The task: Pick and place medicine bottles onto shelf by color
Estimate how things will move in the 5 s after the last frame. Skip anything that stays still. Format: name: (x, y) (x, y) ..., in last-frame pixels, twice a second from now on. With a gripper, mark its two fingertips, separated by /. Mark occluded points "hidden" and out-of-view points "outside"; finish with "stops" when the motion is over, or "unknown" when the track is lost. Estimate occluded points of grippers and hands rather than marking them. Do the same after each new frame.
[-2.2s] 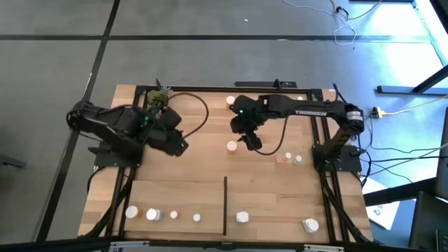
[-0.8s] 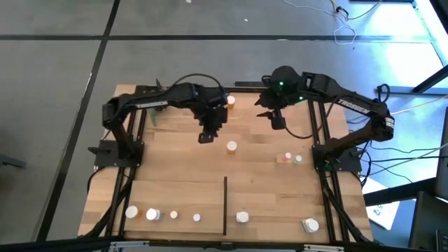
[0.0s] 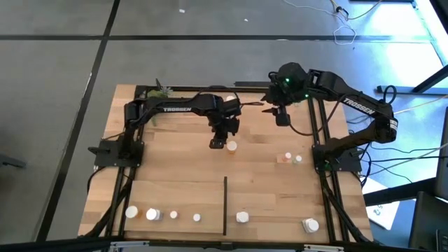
robot's left gripper: (227, 138)/(225, 144) (228, 135)/(227, 141) (229, 135)/(228, 141) (230, 134)/(229, 143) (232, 136)/(230, 149) (234, 137)/(232, 150) (233, 137)/(232, 151) (234, 137)/(233, 149) (232, 139)/(232, 146) (225, 132)/(225, 140) (212, 126)/(213, 134)

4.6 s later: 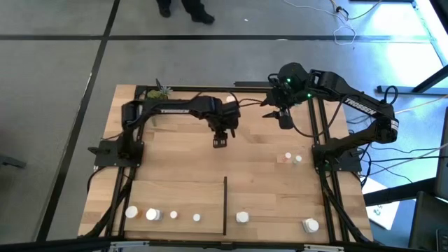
robot's left gripper: (224, 131)/(224, 138) (209, 125)/(211, 133) (192, 132)/(194, 140) (166, 149)/(171, 156) (148, 167)/(153, 173) (144, 177)/(149, 183) (138, 186)/(144, 193) stops
robot's right gripper: (262, 117)/(260, 107) (261, 116)/(259, 106) (261, 123)/(257, 114) (262, 127)/(257, 118) (262, 127)/(256, 118) (261, 126)/(256, 117) (260, 126)/(255, 116) (259, 124)/(254, 115) (259, 124)/(254, 115) (259, 125)/(254, 115) (261, 128)/(255, 119)

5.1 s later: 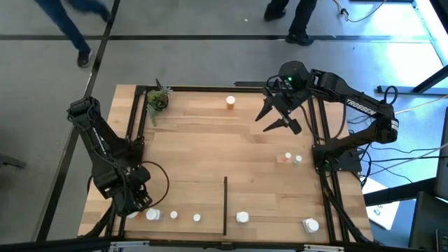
robot's left gripper: (139, 189)/(145, 196) (139, 189)/(144, 196) (139, 189)/(144, 196) (139, 189)/(144, 196) (139, 188)/(145, 195) (140, 187)/(146, 195) (139, 188)/(145, 196) (139, 187)/(145, 196) (138, 184)/(145, 196) (140, 186)/(145, 199) (146, 181)/(149, 195)

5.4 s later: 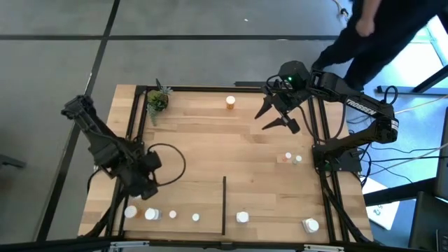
robot's left gripper: (155, 171)/(159, 184) (156, 177)/(161, 189) (148, 177)/(155, 189) (148, 185)/(154, 197) (145, 188)/(152, 199) (142, 189)/(149, 201) (154, 187)/(160, 198) (171, 167)/(177, 179) (187, 145)/(191, 158) (196, 136)/(200, 149) (197, 136)/(200, 149)
robot's right gripper: (261, 129)/(255, 119) (260, 127)/(255, 117) (260, 127)/(254, 117) (260, 127)/(254, 117) (260, 127)/(254, 117) (260, 127)/(254, 117) (260, 127)/(254, 117) (268, 129)/(262, 120) (284, 140)/(282, 131) (281, 135)/(280, 127) (272, 127)/(274, 120)

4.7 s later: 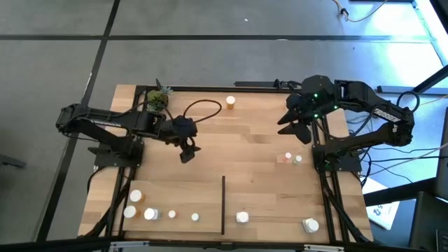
robot's left gripper: (196, 137)/(200, 149) (197, 131)/(200, 144) (197, 122)/(199, 135) (195, 118)/(199, 130) stops
robot's right gripper: (278, 133)/(278, 125) (272, 119)/(277, 114) (277, 128)/(285, 125) (264, 145)/(265, 137) (252, 131)/(253, 122) (268, 138)/(270, 130) (276, 144)/(281, 136) (284, 150)/(291, 144) (285, 156)/(292, 151) (286, 158)/(292, 153) (284, 159)/(290, 154)

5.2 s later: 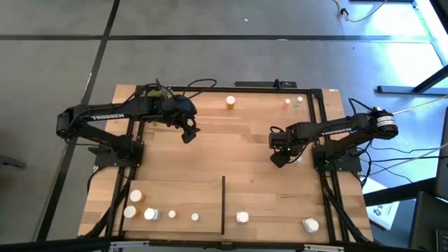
robot's right gripper: (285, 158)/(289, 155) (283, 158)/(286, 155) (268, 150)/(271, 147) (242, 135)/(244, 132) (231, 140)/(232, 137) (232, 141)/(233, 137) (232, 141)/(233, 138) (230, 141)/(232, 137) (229, 141)/(232, 136) (224, 130)/(227, 124) (229, 118)/(234, 111)

